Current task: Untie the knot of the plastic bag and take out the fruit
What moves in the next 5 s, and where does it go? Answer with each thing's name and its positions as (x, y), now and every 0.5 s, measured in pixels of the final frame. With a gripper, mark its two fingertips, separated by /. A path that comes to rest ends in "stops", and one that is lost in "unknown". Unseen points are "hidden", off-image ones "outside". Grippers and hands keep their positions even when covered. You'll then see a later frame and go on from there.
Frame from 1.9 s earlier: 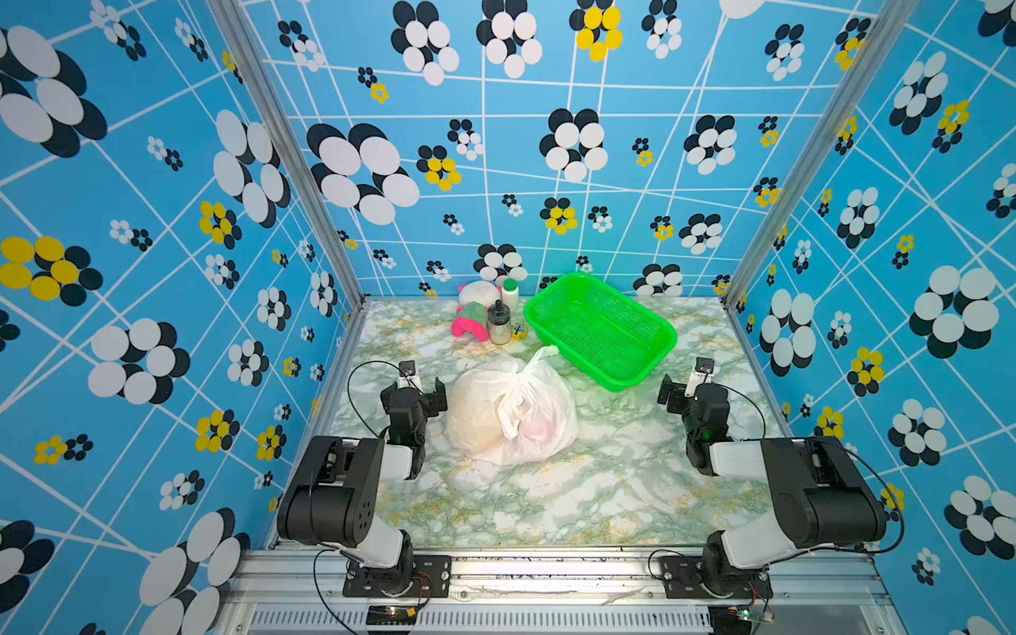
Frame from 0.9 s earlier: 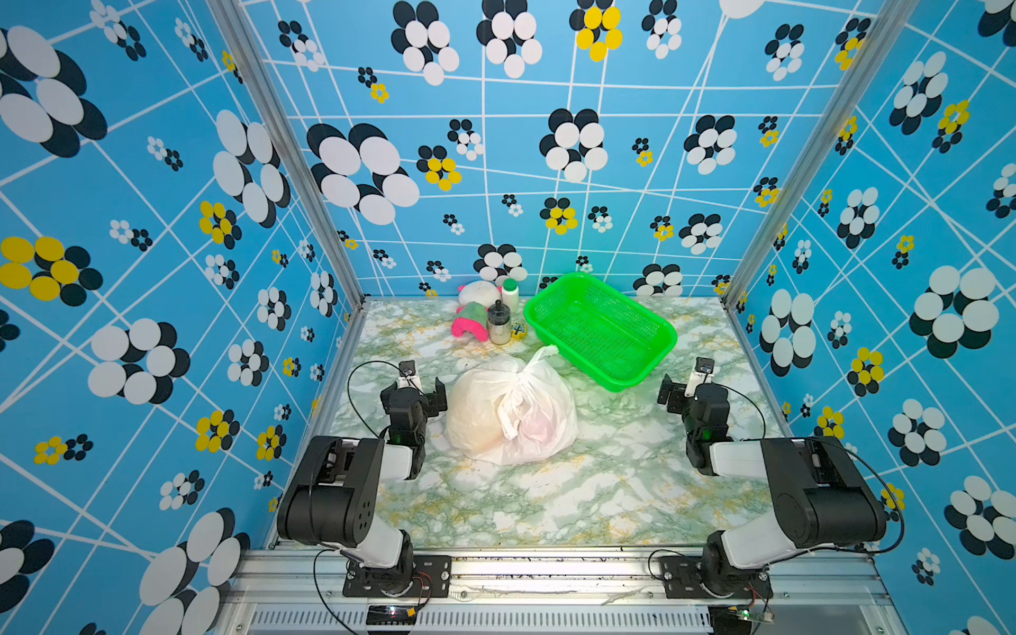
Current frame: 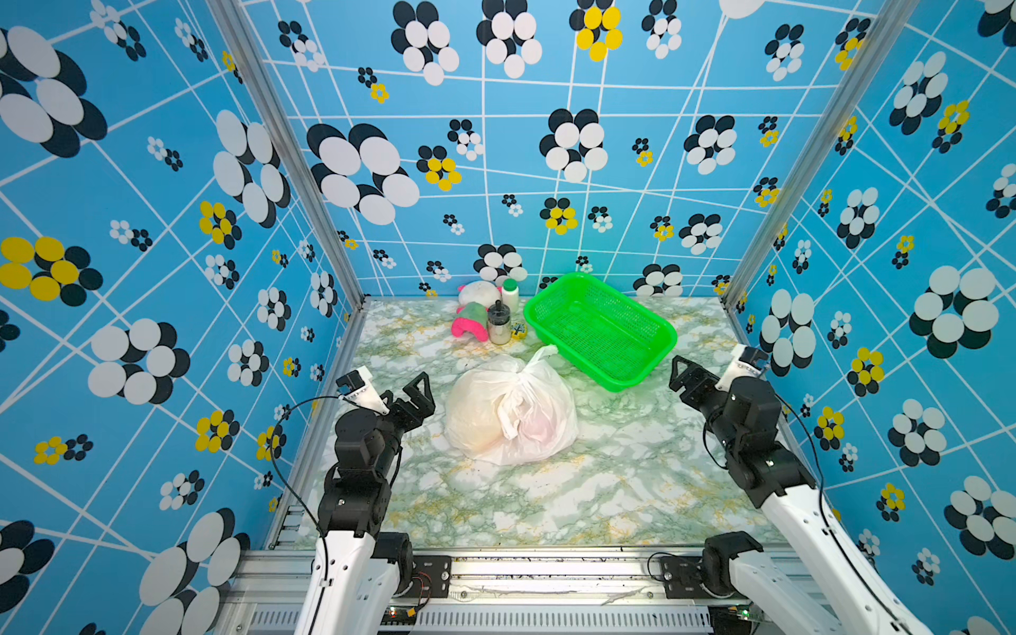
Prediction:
robot's left gripper: (394, 390)/(428, 376) (486, 397)/(517, 407) (480, 390)/(508, 392) (471, 390)/(502, 392) (468, 391)/(500, 392) (468, 391)/(500, 393) (474, 389)/(509, 393) (493, 387)/(503, 388) (494, 385)/(494, 385) (477, 385)/(478, 385) (466, 389)/(466, 389)
robot's right gripper: (675, 358)/(705, 375) (546, 378)/(572, 372) (521, 385)/(542, 379) (515, 390)/(538, 381) (512, 394)/(532, 385) (523, 390)/(524, 389) (525, 388)/(525, 388) (525, 392)/(526, 391) (539, 400)/(541, 399) (550, 399)/(550, 399) (560, 407)/(569, 404)

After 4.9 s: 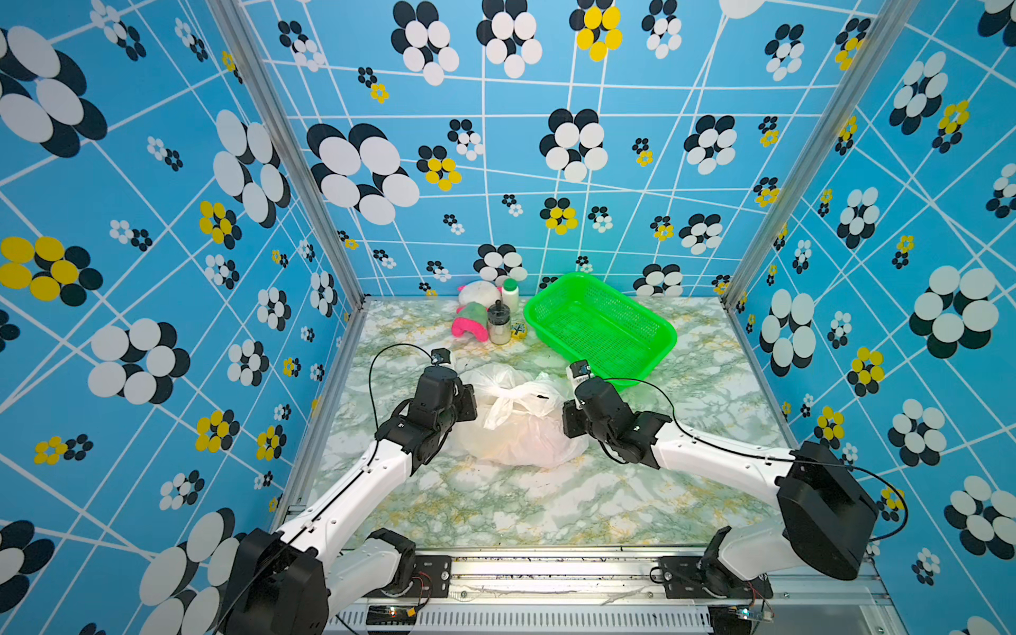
robot's left gripper: (466, 389)/(466, 389) (470, 390)/(470, 390) (471, 392)/(471, 392) (459, 393)/(499, 396) (478, 381)/(514, 390) (483, 381)/(483, 381) (482, 382)/(516, 393) (494, 362)/(527, 379) (490, 373)/(526, 391) (499, 375)/(499, 375) (475, 388)/(475, 388)
robot's right gripper: (565, 405)/(566, 405) (543, 386)/(570, 376) (530, 388)/(548, 380) (546, 384)/(546, 384) (545, 383)/(545, 383) (557, 385)/(557, 385) (567, 389)/(567, 388) (563, 386)/(563, 386) (560, 382)/(561, 382) (562, 380)/(562, 380) (588, 393)/(589, 393)

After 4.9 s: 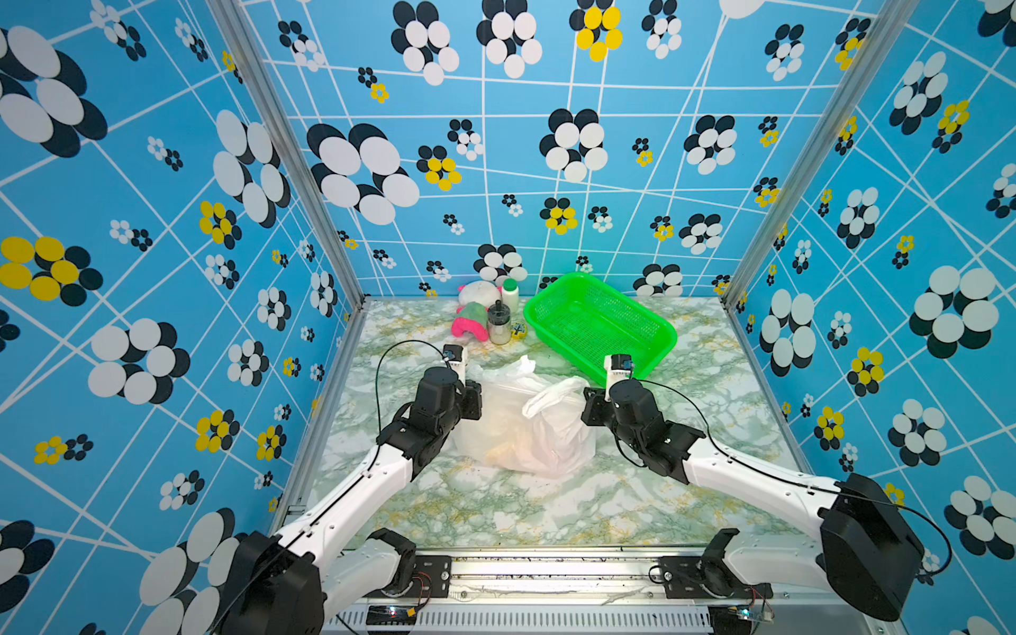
white plastic bag: (524, 421) (521, 422) (519, 423) (521, 424) (524, 421) (529, 414) (533, 410) (531, 407) (520, 385) (504, 362) (502, 375)
robot's left gripper: (473, 380)/(474, 380) (472, 389)/(472, 389) (473, 390)/(473, 390) (473, 392)/(473, 392) (473, 392)/(473, 392) (489, 389)/(526, 406) (508, 367)/(548, 387) (518, 360)/(541, 371) (472, 304)/(472, 304) (436, 272)/(436, 272) (436, 387)/(436, 387)
robot's right gripper: (586, 390)/(586, 390) (569, 397)/(601, 392) (545, 401)/(580, 374) (556, 384)/(588, 363) (560, 360)/(584, 348) (574, 337)/(574, 337) (577, 337)/(577, 337) (582, 338)/(582, 338) (578, 327)/(578, 327) (566, 264)/(567, 264) (583, 379)/(583, 379)

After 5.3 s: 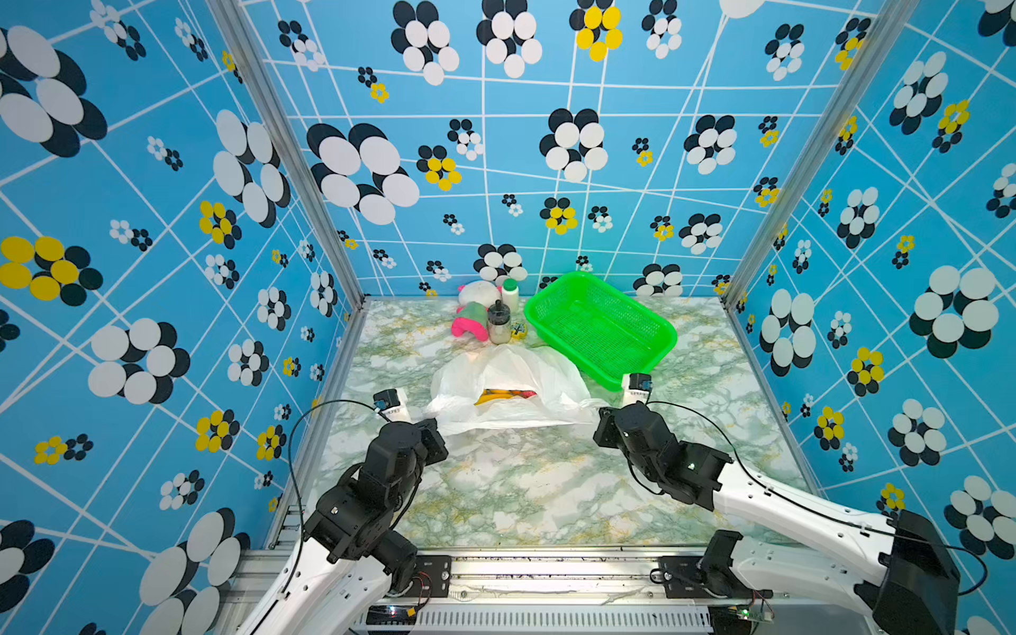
white plastic bag: (511, 391) (503, 403) (503, 403) (503, 402) (502, 398) (505, 396) (506, 397) (506, 397) (502, 391) (483, 399) (493, 426)
yellow fruit: (494, 395) hidden hidden hidden hidden hidden hidden hidden (494, 392) (498, 419) hidden
robot's left gripper: (436, 421)/(436, 421) (436, 455)/(436, 455) (432, 453)/(432, 453) (429, 452)/(429, 452) (376, 419)/(419, 407) (499, 348)/(538, 367) (515, 383)/(546, 408) (503, 373)/(533, 396) (500, 336)/(500, 336) (456, 312)/(456, 312) (500, 355)/(500, 355)
robot's right gripper: (601, 410)/(601, 410) (569, 428)/(610, 416) (513, 424)/(549, 396) (545, 414)/(559, 405) (549, 392)/(550, 392) (567, 403)/(567, 403) (584, 412)/(584, 412) (580, 401)/(581, 400) (555, 393)/(583, 385) (518, 396)/(540, 384) (540, 412)/(559, 402)

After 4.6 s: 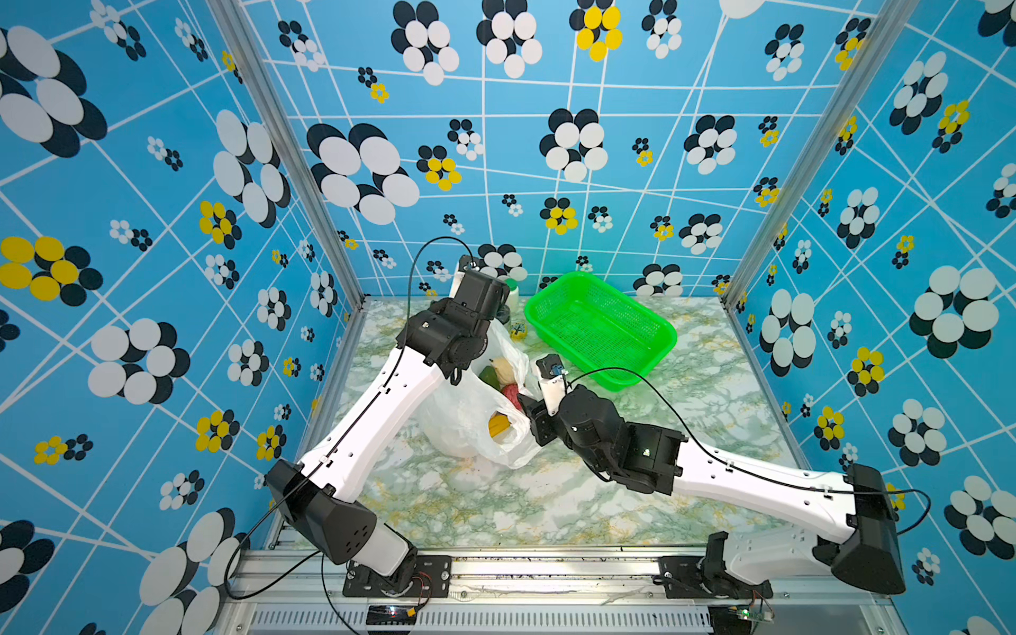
white plastic bag: (479, 400) (496, 432) (507, 448) stops
green plastic basket: (600, 329) (600, 329) (600, 329) (600, 329) (594, 325) (607, 338) (635, 367) stops
red fruit: (511, 397) (514, 405) (516, 410) (517, 411) (516, 419) stops
robot's left gripper: (453, 312)/(453, 312) (503, 375)/(503, 375) (505, 398)/(505, 398) (508, 384)/(508, 384) (511, 398)/(511, 398) stops
robot's right gripper: (518, 396)/(538, 385) (549, 418)/(570, 407) (599, 395)/(641, 390) (647, 354)/(684, 371) (634, 340)/(657, 353) (656, 373)/(668, 379) (691, 415)/(704, 423) (693, 414)/(718, 427) (545, 447)/(553, 441) (527, 458)/(542, 445) (520, 473)/(529, 466)

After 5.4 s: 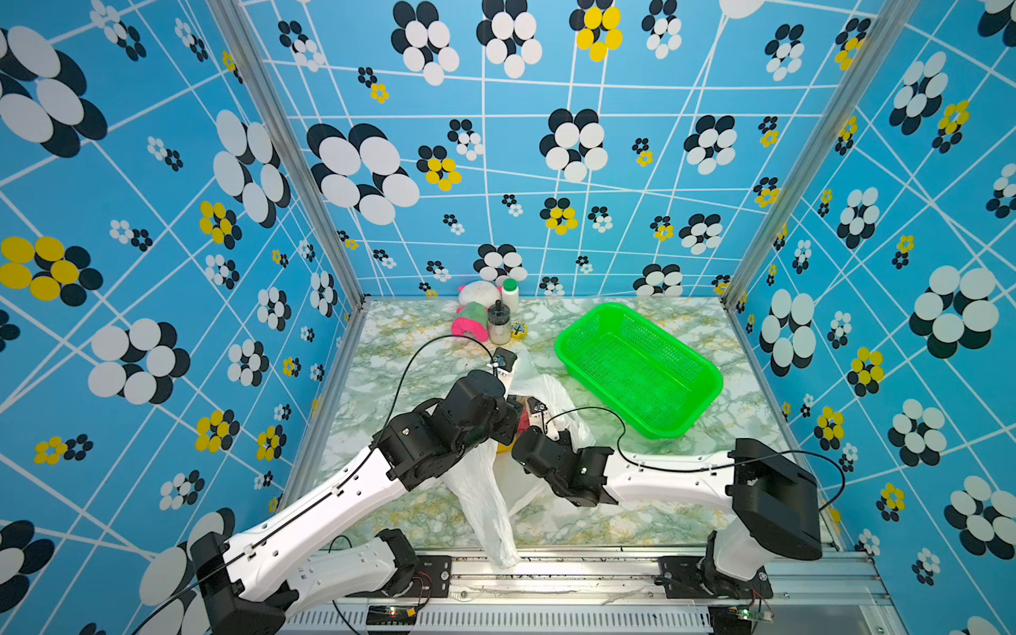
white plastic bag: (508, 454) (505, 449) (503, 449) (504, 449) (505, 449) (507, 449) (510, 449) (514, 452) (521, 463) stops
red fruit: (522, 419) hidden hidden hidden (529, 408) (545, 417) (602, 404) (656, 389) hidden hidden hidden
yellow fruit: (503, 441) (503, 441) (506, 441) (506, 441) (506, 440) (506, 440) (506, 440) (506, 440) hidden (519, 457) (519, 457)
beige round fruit: hidden hidden hidden hidden (525, 391) (522, 403) (522, 410) (522, 410) hidden (538, 435) (539, 434)
robot's left gripper: (516, 399)/(516, 399) (520, 394)/(520, 394) (520, 393)/(520, 393) (521, 393)/(521, 393) (517, 390)/(517, 391) (512, 389)/(512, 389) (515, 390)/(515, 390) (519, 397)/(519, 397) (538, 420)/(538, 420) stops
robot's right gripper: (524, 433)/(541, 428) (516, 421)/(544, 416) (509, 417)/(545, 411) (514, 411)/(534, 408) (514, 410)/(534, 406) (525, 427)/(542, 418) (597, 404)/(615, 397) (648, 379)/(671, 384) (656, 378)/(677, 387) (651, 381)/(671, 390) (648, 391)/(670, 401)

